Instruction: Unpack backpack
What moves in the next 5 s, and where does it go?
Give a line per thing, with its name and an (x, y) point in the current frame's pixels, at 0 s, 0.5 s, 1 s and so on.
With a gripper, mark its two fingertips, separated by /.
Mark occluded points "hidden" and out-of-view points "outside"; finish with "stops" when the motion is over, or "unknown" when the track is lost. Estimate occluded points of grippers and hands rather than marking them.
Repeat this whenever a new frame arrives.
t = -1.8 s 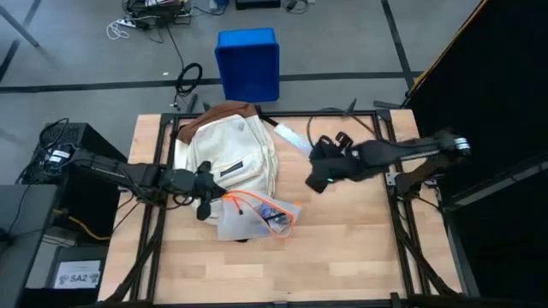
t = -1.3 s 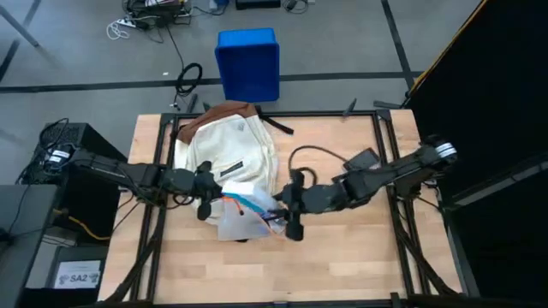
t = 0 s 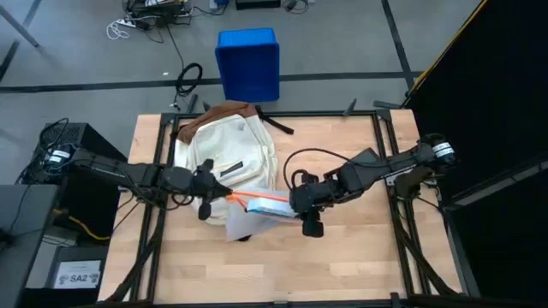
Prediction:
white and blue box: (272, 208) (271, 201) (270, 193) (268, 187) (267, 183) (267, 182) (267, 182) (270, 186) (278, 195) stops
translucent pouch with orange zipper: (260, 214) (264, 210) (267, 206) (269, 203) (270, 201) (271, 200) (271, 200) (270, 199) (267, 198) stops
left gripper: (232, 190)/(232, 192) (237, 197)/(236, 200) (241, 203)/(239, 208) (245, 207)/(243, 213) (247, 207)/(248, 215) (248, 200)/(253, 213) (250, 193)/(260, 210) (253, 196)/(261, 208) (250, 200)/(252, 205) (247, 201)/(247, 204) (243, 201)/(243, 204)
right gripper: (289, 214)/(290, 199) (288, 209)/(290, 195) (286, 205)/(289, 191) (285, 200)/(288, 187) (284, 195)/(287, 182) (283, 193)/(287, 181) (283, 193)/(287, 181) (285, 196)/(288, 183) (289, 201)/(290, 188) (289, 201)/(289, 189) (286, 196)/(286, 185)

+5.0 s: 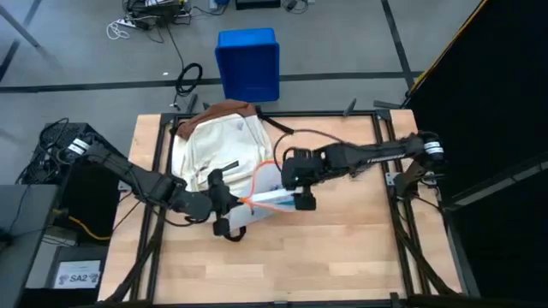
white and blue box: (276, 198) (276, 198) hidden hidden (277, 204) (277, 204) (275, 206) (260, 211) (274, 218) (277, 226) (277, 226)
translucent pouch with orange zipper: (265, 194) (265, 194) (265, 193) (265, 192) (266, 195) (267, 196) (266, 197) (263, 203) (267, 210) (271, 215) (271, 215)
left gripper: (243, 201)/(243, 204) (244, 198)/(244, 200) (244, 197)/(244, 199) (245, 197)/(245, 199) (245, 197)/(245, 199) (245, 197)/(245, 199) (244, 198)/(244, 201) (237, 203)/(237, 207) (236, 210)/(235, 215) (245, 217)/(243, 223) (259, 212)/(259, 225)
right gripper: (286, 196)/(286, 185) (273, 223)/(269, 197) (253, 220)/(253, 199) (246, 205)/(248, 190) (244, 220)/(246, 198) (245, 218)/(246, 198) (251, 215)/(252, 199) (260, 210)/(260, 204) (269, 206)/(269, 202) (270, 200)/(270, 197) (269, 199)/(269, 196)

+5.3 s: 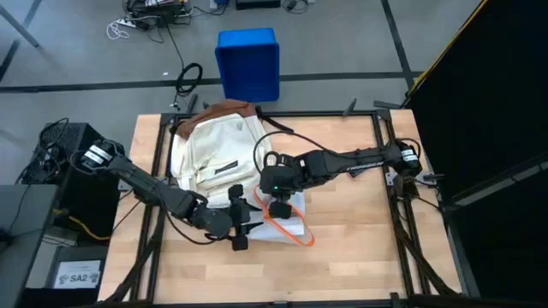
white and blue box: (277, 226) (277, 226) (277, 226) (272, 220) (264, 213) (264, 212) (265, 212) (266, 213) stops
translucent pouch with orange zipper: (271, 215) (271, 215) (272, 215) (267, 209) (261, 202) (260, 201) (260, 201) (261, 203) stops
left gripper: (262, 210)/(264, 223) (265, 210)/(266, 222) (268, 213)/(268, 217) (256, 208)/(256, 211) (240, 200)/(240, 204) (239, 198)/(239, 203) (240, 199)/(240, 203) (243, 201)/(243, 205) stops
right gripper: (269, 199)/(269, 196) (269, 199)/(269, 196) (268, 199)/(268, 195) (275, 197)/(274, 193) (283, 196)/(282, 190) (262, 200)/(262, 193) (248, 206)/(248, 192) (248, 197)/(252, 181) (249, 202)/(251, 189) (252, 205)/(252, 192) (258, 204)/(256, 187)

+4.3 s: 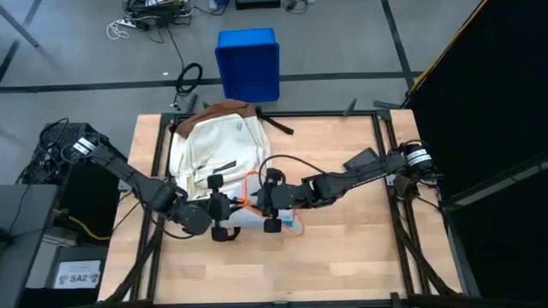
white and blue box: (265, 216) (265, 217) (265, 218) (265, 218) (265, 217) (265, 216) (265, 216) (263, 215) (261, 212) (259, 213) (253, 209)
left gripper: (244, 202)/(244, 206) (244, 203)/(244, 207) (243, 204)/(243, 208) (244, 204)/(244, 209) (246, 204)/(245, 209) (248, 204)/(247, 209) (246, 204)/(246, 208) (241, 206)/(241, 209) (230, 200)/(229, 202) (220, 195)/(219, 197) (218, 183)/(217, 185)
right gripper: (250, 205)/(250, 194) (256, 205)/(254, 189) (261, 204)/(259, 184) (263, 204)/(260, 184) (259, 205)/(258, 192) (256, 206)/(255, 200) (262, 202)/(262, 199) (274, 195)/(274, 191) (289, 185)/(289, 182) (306, 183)/(306, 180) (312, 183)/(312, 180)

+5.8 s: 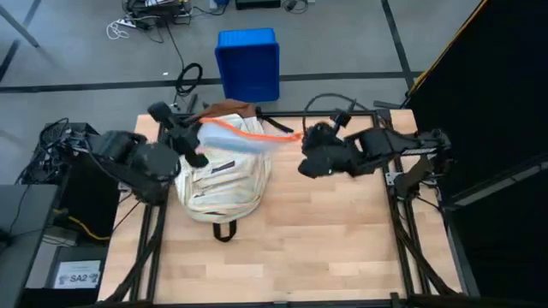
white and blue box: (234, 142) (250, 177) (263, 201) (264, 203) (261, 204) (256, 204) (253, 204) (251, 206) (250, 207) (249, 202) (247, 193)
translucent pouch with orange zipper: (245, 138) (256, 176) (265, 200) (266, 201) (265, 201) (263, 201) (265, 204) (259, 207) (253, 207) (250, 203) (251, 192)
cream and brown backpack: (220, 161) (220, 161) (220, 161) (220, 161) (219, 160) (218, 159) (218, 159) (223, 164) (229, 169) (233, 171) (236, 170)
left gripper: (201, 121)/(201, 123) (223, 185)/(223, 187) (235, 224)/(234, 232) (219, 209)/(219, 221) (214, 200)/(214, 213) (217, 198)/(217, 213) (220, 201)/(220, 213) (224, 196)/(225, 201) (232, 185)/(232, 187) (238, 172)/(238, 175) (238, 170)/(238, 172)
right gripper: (304, 138)/(304, 135) (300, 189)/(300, 186) (299, 224)/(299, 215) (283, 203)/(283, 190) (271, 190)/(271, 177) (265, 188)/(265, 176) (264, 189)/(264, 182) (274, 205)/(274, 201) (275, 219)/(276, 216) (268, 215)/(268, 212) (256, 192)/(257, 189)

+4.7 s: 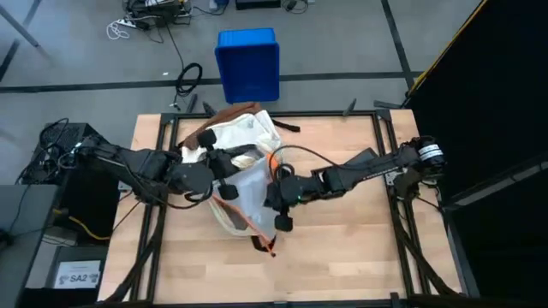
translucent pouch with orange zipper: (250, 198) (252, 187) (253, 184) (256, 187) (263, 194) (263, 197) (261, 199) (259, 202) stops
cream and brown backpack: (234, 169) (238, 171) (243, 175) (247, 178) (255, 183) (256, 185) (254, 186) (249, 188) (246, 192) stops
left gripper: (240, 168)/(240, 170) (238, 171)/(238, 174) (233, 175)/(233, 177) (236, 176)/(236, 178) (240, 175)/(240, 177) (238, 175)/(238, 178) (236, 176)/(236, 178) (235, 174)/(235, 177) (231, 178)/(231, 180) (238, 183)/(238, 186) (238, 184)/(238, 187)
right gripper: (264, 205)/(265, 202) (251, 184)/(252, 181) (265, 187)/(265, 180) (268, 187)/(270, 166) (261, 179)/(263, 162) (259, 180)/(261, 168) (258, 182)/(259, 175) (254, 181)/(257, 175) (280, 177)/(280, 171) (321, 186)/(318, 177) (349, 177)/(343, 165)

